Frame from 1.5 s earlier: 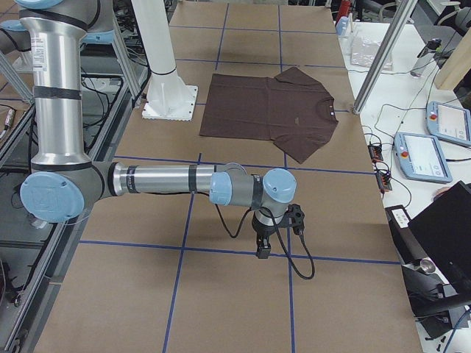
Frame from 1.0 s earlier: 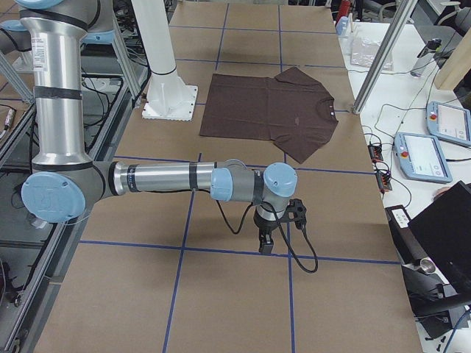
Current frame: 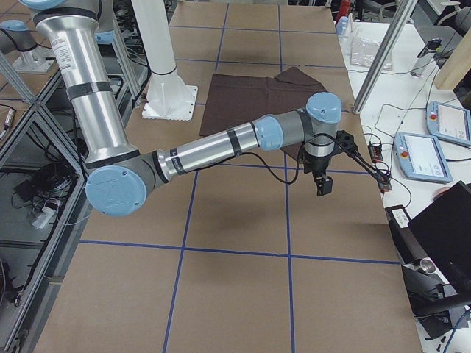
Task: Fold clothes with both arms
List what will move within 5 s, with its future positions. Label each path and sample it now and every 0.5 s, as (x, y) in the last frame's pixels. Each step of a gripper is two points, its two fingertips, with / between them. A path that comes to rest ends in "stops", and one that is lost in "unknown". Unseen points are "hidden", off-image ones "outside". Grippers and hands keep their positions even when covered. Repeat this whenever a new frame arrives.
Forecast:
robot's right gripper: (308, 173)/(320, 194) (315, 154)/(325, 173) (313, 144)/(317, 158) (304, 148)/(306, 157) (300, 152)/(302, 161) (299, 155)/(301, 164) (299, 156)/(301, 164) (301, 156)/(301, 157) (306, 138)/(306, 138) (304, 126)/(304, 127) (305, 126)/(305, 126)

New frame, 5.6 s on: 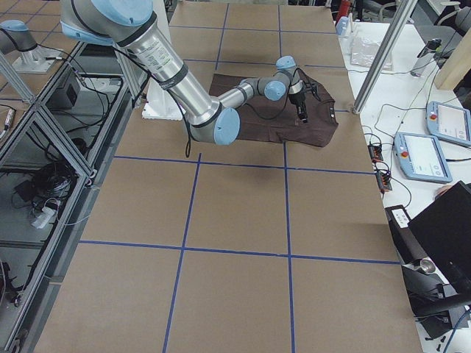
robot's left gripper: outside outside/(297, 3) (305, 21)/(303, 26) (303, 47)/(305, 52) (297, 62)/(298, 67) (296, 67)/(297, 72) (296, 67)/(296, 72) stops
robot's right gripper: (305, 119)/(306, 123) (315, 105)/(317, 117) (320, 115)/(326, 129) (320, 126)/(327, 142) (319, 128)/(327, 143) (320, 128)/(327, 144) (319, 128)/(327, 144) (319, 130)/(326, 146) stops

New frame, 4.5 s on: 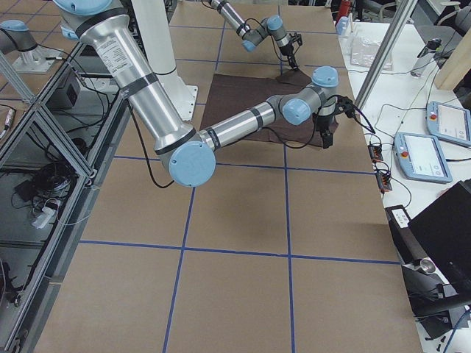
robot's left gripper: (296, 69)/(296, 73) (297, 71)/(297, 71) (301, 71)/(301, 71) (299, 76)/(299, 76) (298, 81)/(298, 81) (297, 78)/(297, 83) (287, 67)/(285, 76) (268, 62)/(265, 68) (235, 61)/(233, 66) (218, 69)/(218, 73) (218, 72)/(217, 76)
robot's right gripper: (318, 132)/(325, 148) (318, 132)/(325, 148) (318, 132)/(325, 148) (318, 131)/(325, 147) (318, 131)/(325, 147) (316, 125)/(321, 141) (286, 108)/(286, 124) (240, 109)/(236, 123) (218, 109)/(213, 122) stops

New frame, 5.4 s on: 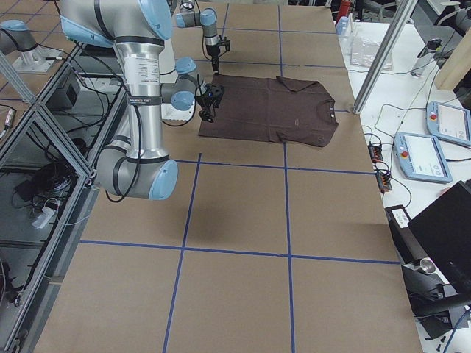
robot's right gripper: (217, 109)/(212, 122) (217, 109)/(212, 122) (217, 109)/(212, 122) (212, 113)/(207, 124) (207, 123)/(203, 132) (206, 128)/(201, 136) (205, 129)/(201, 136) (204, 131)/(202, 135) (203, 133)/(202, 135) (202, 134)/(199, 139) (201, 135)/(201, 135)

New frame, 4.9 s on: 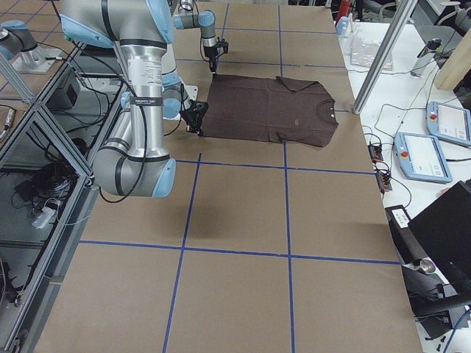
dark brown T-shirt: (268, 110) (268, 109) (256, 105) (250, 103) (257, 105) (264, 107) (269, 108) stops
robot's left gripper: (215, 78)/(215, 78) (215, 77)/(214, 78) (207, 60)/(207, 60) (208, 40)/(207, 40) (245, 41)/(245, 41) (267, 53)/(267, 53) (278, 63)/(278, 64) (285, 73)/(285, 74) (286, 73)/(286, 77) (273, 61)/(272, 69) (248, 72)/(249, 77)
robot's right gripper: (202, 134)/(200, 136) (202, 132)/(202, 132) (197, 109)/(197, 109) (198, 95)/(198, 95) (231, 93)/(231, 93) (266, 106)/(266, 106) (289, 121)/(289, 121) (297, 135)/(297, 135) (298, 136)/(297, 139) (302, 128)/(301, 141) (302, 128)/(302, 142)

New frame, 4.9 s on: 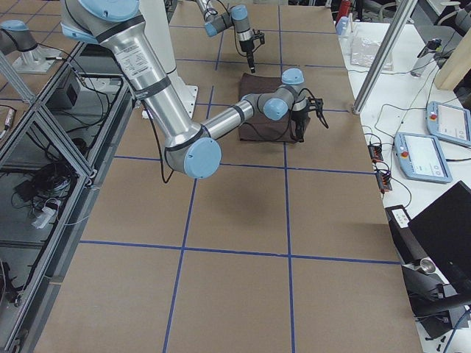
dark brown T-shirt: (272, 110) (272, 110) (272, 110) (272, 110) (272, 110) (275, 107) (284, 95) (293, 84) (296, 81) stops
robot's left gripper: (253, 68)/(253, 74) (244, 77)/(244, 80) (243, 77)/(244, 80) (243, 76)/(244, 80) (242, 79)/(242, 80) (246, 76)/(246, 77) (276, 61)/(276, 61) (310, 57)/(310, 57) (321, 52)/(321, 54) (318, 43)/(317, 52) (318, 43)/(316, 52)
robot's right gripper: (302, 128)/(302, 142) (302, 128)/(302, 142) (302, 128)/(302, 142) (303, 128)/(302, 142) (302, 129)/(302, 143) (302, 129)/(302, 143) (302, 129)/(301, 142) (302, 127)/(301, 141) (300, 119)/(298, 132) (299, 101)/(296, 112) (293, 96)/(291, 103)

